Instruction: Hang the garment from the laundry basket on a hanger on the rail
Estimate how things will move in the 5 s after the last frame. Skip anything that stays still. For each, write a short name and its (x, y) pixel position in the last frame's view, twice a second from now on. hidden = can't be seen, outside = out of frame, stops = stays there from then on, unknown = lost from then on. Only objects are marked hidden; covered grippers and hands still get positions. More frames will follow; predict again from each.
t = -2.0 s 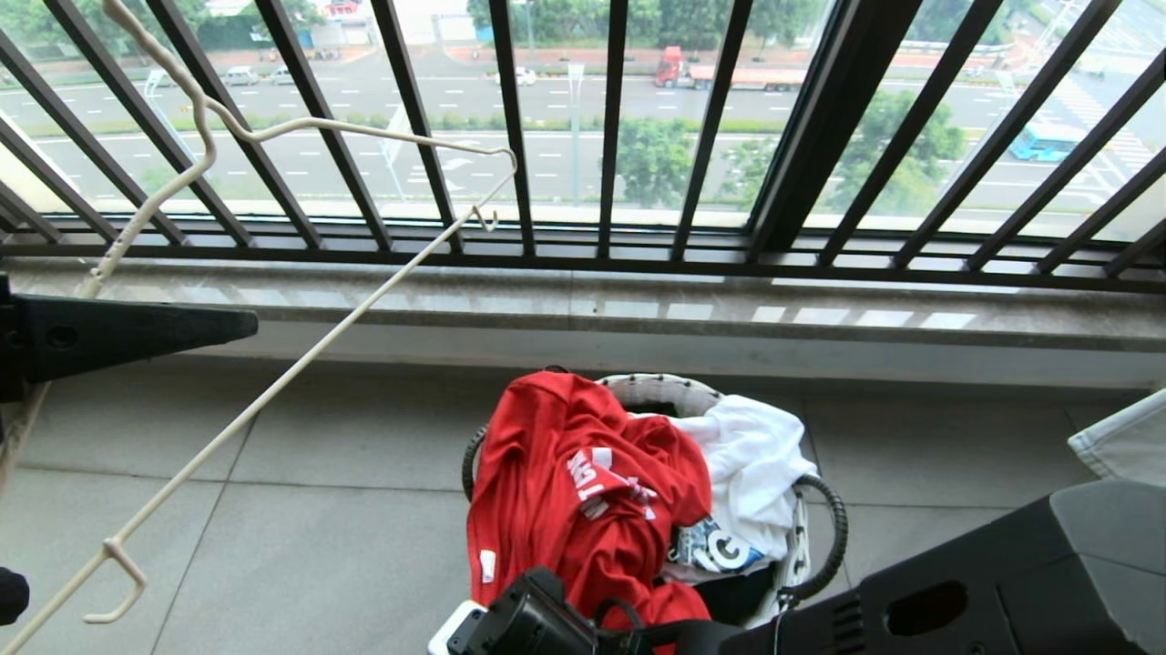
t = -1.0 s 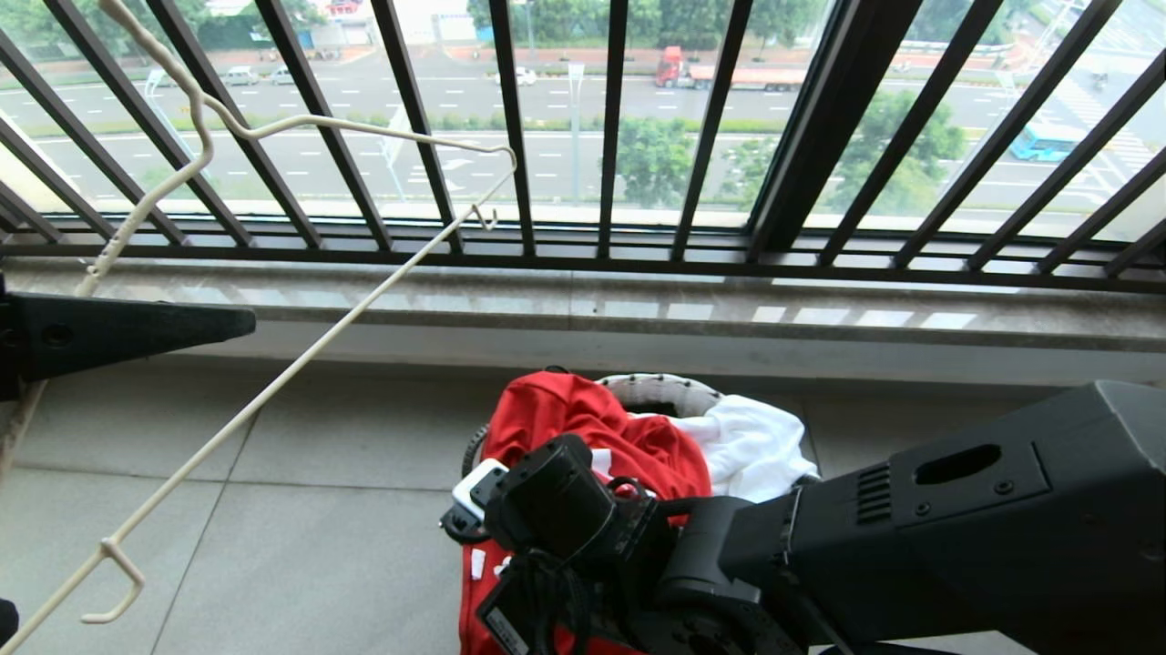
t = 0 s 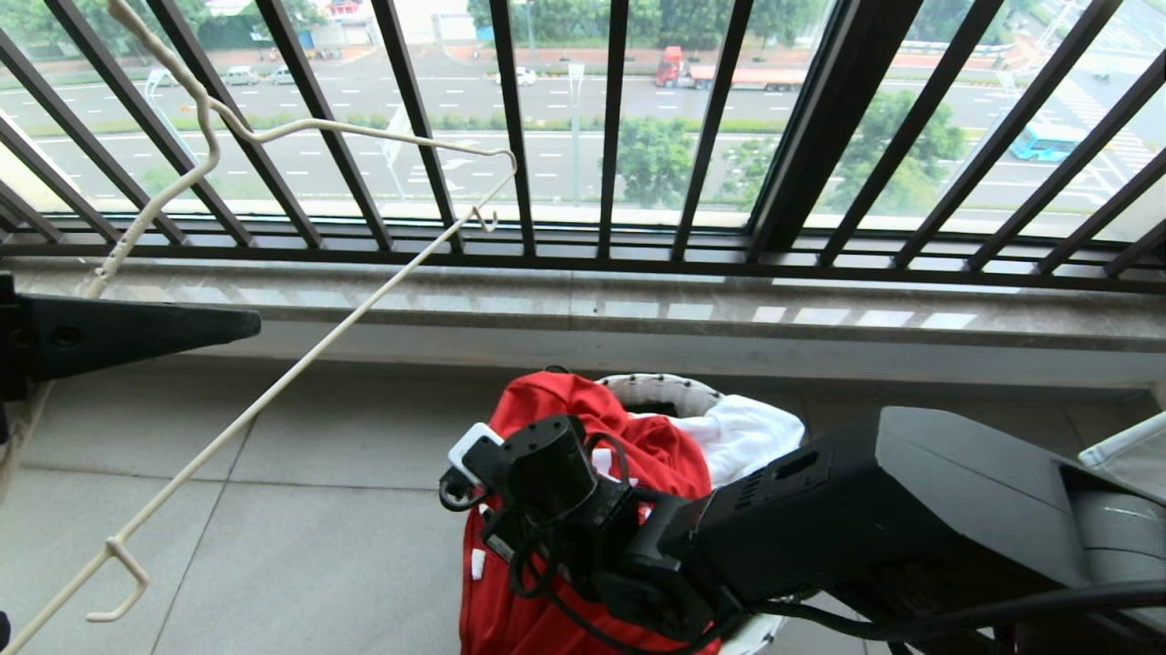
white wire hanger: (224, 300) (227, 303) (230, 306) (230, 306) (230, 306) (231, 308) (232, 310) (234, 315) (240, 333) (244, 352) (215, 364)
robot's left gripper: (195, 326) (199, 328) (201, 329) (201, 329) (201, 329) (203, 331) (207, 332) (206, 332) (211, 353) (226, 407) (138, 435)
robot's right gripper: (512, 484) (509, 448) (530, 467) (524, 449) (519, 420) (536, 405) (536, 390) (537, 392) (548, 368) (573, 355) (595, 344)

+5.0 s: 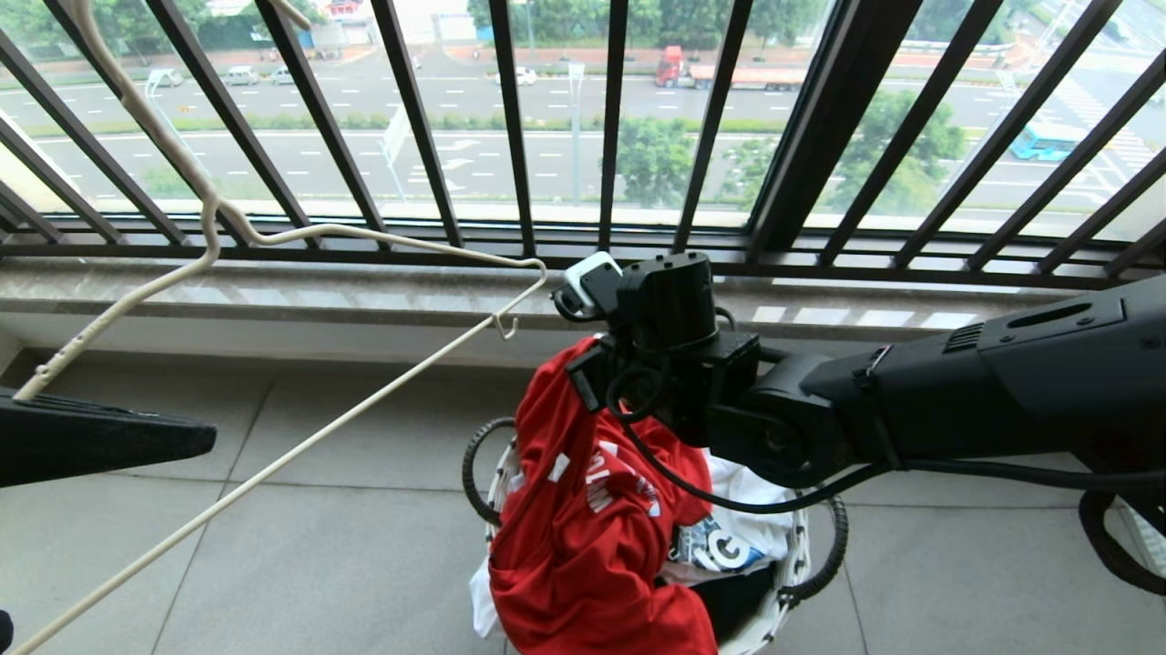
red T-shirt: (598, 506) (600, 500) (602, 495) (603, 493) (603, 492) (603, 490) (603, 489) (603, 487) (603, 483) (601, 478) (598, 469)
white wire hanger: (215, 364) (186, 396) (198, 428) (263, 446) (327, 455) (353, 446) (349, 413) (354, 390) (368, 404) (370, 401) (352, 381)
robot's left gripper: (138, 435) (34, 515) (22, 581) (138, 579) (252, 546) (279, 533) (293, 474) (315, 454) (333, 464) (339, 442) (324, 420)
robot's right gripper: (595, 344) (605, 312) (613, 296) (619, 295) (620, 293) (622, 287) (617, 282) (612, 281) (602, 277) (577, 281) (558, 272)

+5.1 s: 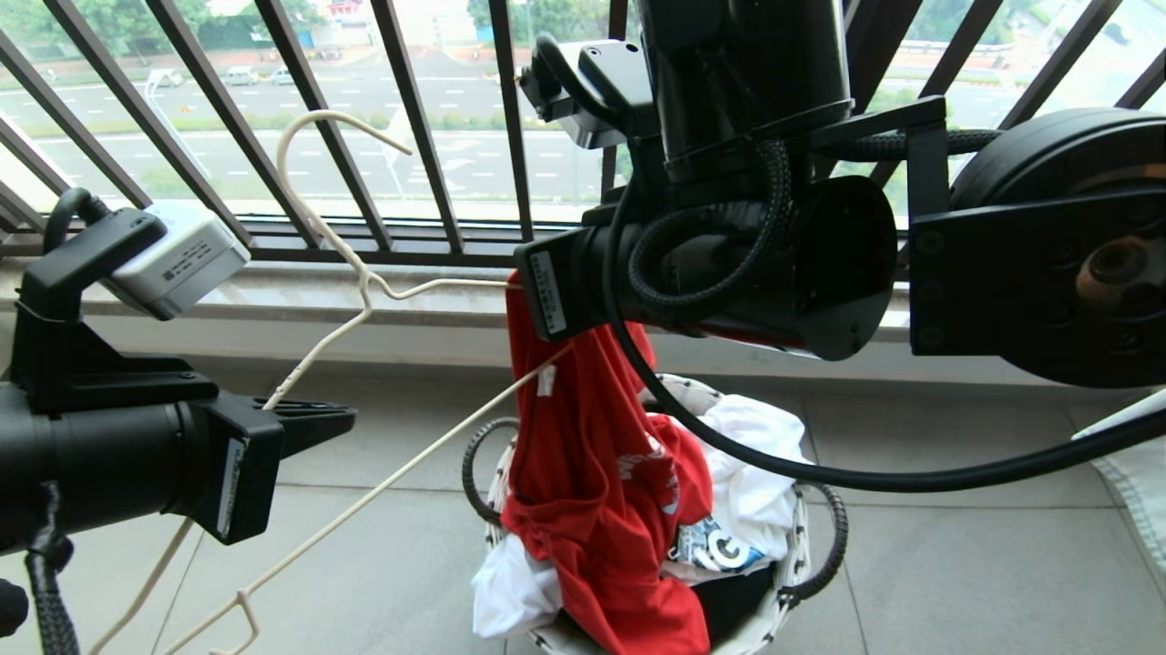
red T-shirt: (598, 468) (600, 466) (602, 466) (603, 462) (598, 454) (589, 444) (581, 435) (576, 429) (574, 428) (572, 425) (571, 412)
white wire hanger: (350, 378) (304, 378) (288, 387) (325, 373) (347, 366) (379, 361) (409, 356) (436, 351) (459, 353) (463, 352) (472, 337)
robot's left gripper: (317, 417) (245, 414) (224, 432) (282, 414) (313, 399) (346, 378) (372, 374) (396, 369) (419, 376) (423, 383) (434, 388)
robot's right gripper: (558, 269) (585, 261) (599, 258) (577, 267) (547, 272) (514, 282) (489, 301) (466, 315) (475, 303) (482, 283) (498, 228)

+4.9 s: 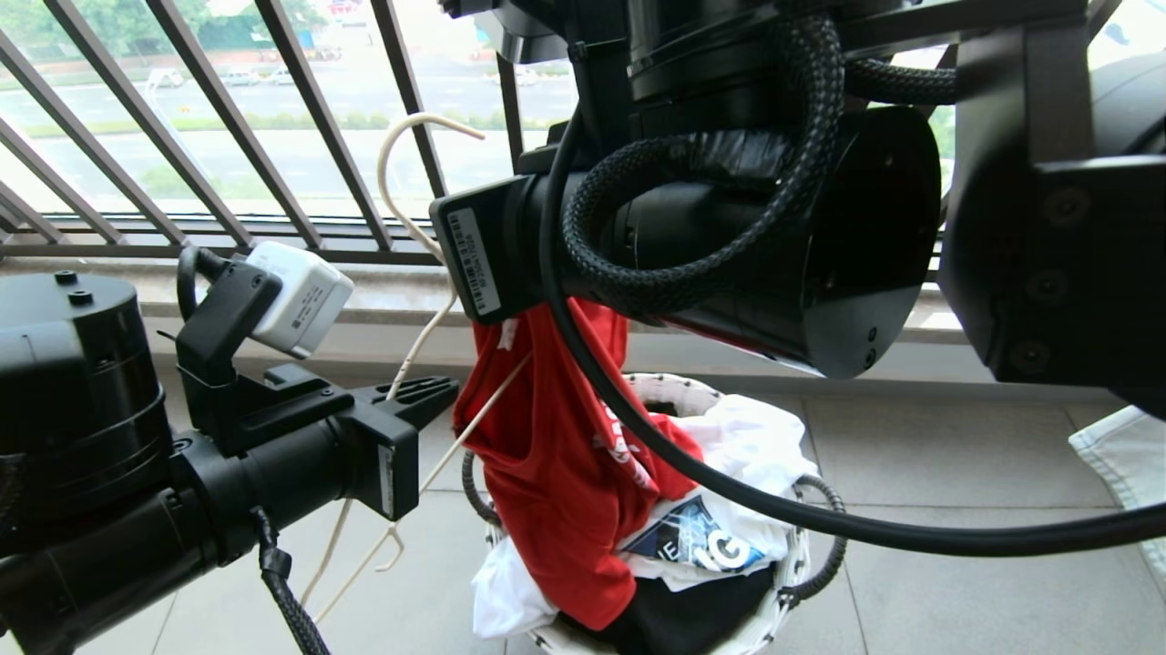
red T-shirt: (570, 413) (572, 409) (573, 408) (574, 405) (574, 399) (560, 368) (543, 334) (537, 332) (537, 342) (553, 359) (570, 375)
white wire hanger: (470, 340) (484, 319) (493, 309) (494, 302) (495, 300) (467, 268) (444, 240) (428, 250) (424, 278) (440, 323) (466, 363)
robot's left gripper: (431, 392) (450, 368) (467, 361) (472, 343) (475, 345) (440, 308) (417, 286) (417, 320) (408, 368) (425, 426) (441, 460)
robot's right gripper: (498, 230) (502, 216) (494, 219) (480, 239) (468, 256) (474, 260) (514, 250) (588, 230) (634, 237) (694, 240) (761, 225)

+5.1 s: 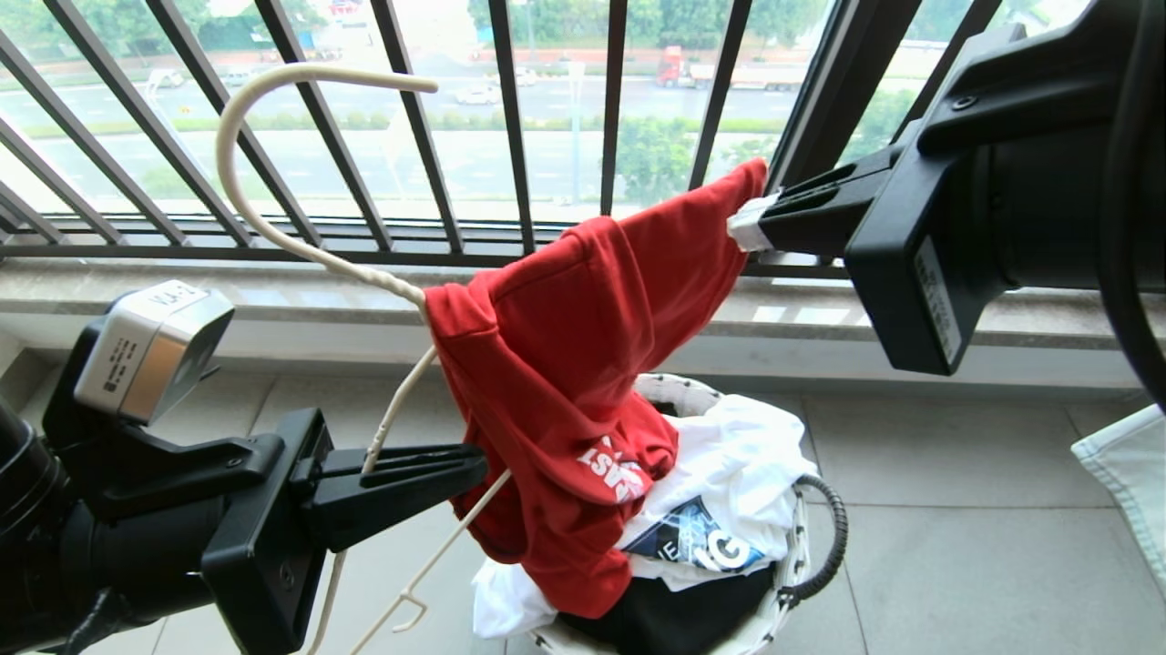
red T-shirt: (572, 377) (584, 387) (586, 398) (587, 409) (587, 418) (581, 424) (575, 430) (573, 433) (575, 438) (623, 456) (626, 450)
white wire hanger: (470, 368) (465, 390) (458, 402) (451, 414) (446, 422) (445, 420) (445, 419) (448, 415) (455, 412) (476, 423) (482, 413)
robot's left gripper: (442, 464) (434, 506) (417, 550) (404, 557) (399, 564) (407, 530) (396, 533) (382, 530) (366, 527) (362, 514) (362, 498)
robot's right gripper: (775, 229) (812, 266) (749, 278) (689, 323) (676, 371) (705, 410) (626, 407) (590, 388) (570, 371) (572, 372) (584, 356)

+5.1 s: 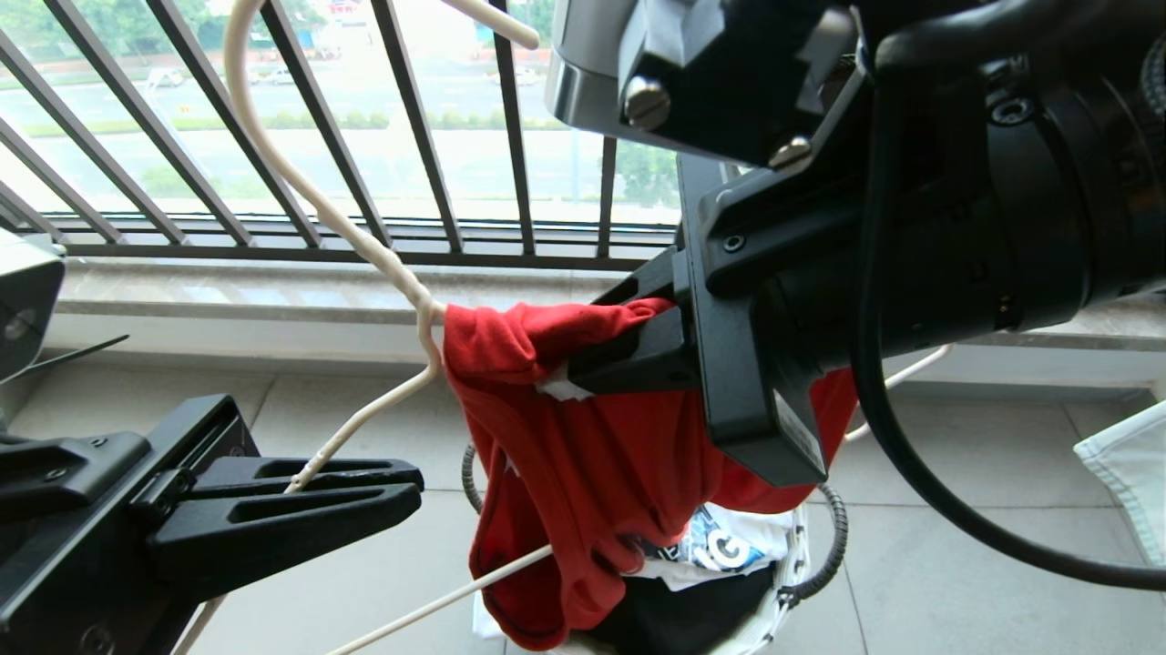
red T-shirt: (627, 449) (633, 442) (655, 418) (685, 387) (718, 357) (715, 320) (688, 296) (675, 277) (682, 268) (691, 270) (694, 267)
white wire hanger: (483, 411) (493, 405) (529, 357) (578, 301) (639, 257) (664, 195) (650, 150) (639, 131) stops
robot's left gripper: (361, 494) (360, 487) (336, 396) (190, 344) (190, 229) (234, 197) (384, 325) (488, 391) (513, 371) (513, 358) (509, 357)
robot's right gripper: (585, 354) (588, 350) (621, 329) (656, 308) (716, 253) (730, 177) (688, 150) (686, 133) (685, 116) (699, 138) (705, 130)

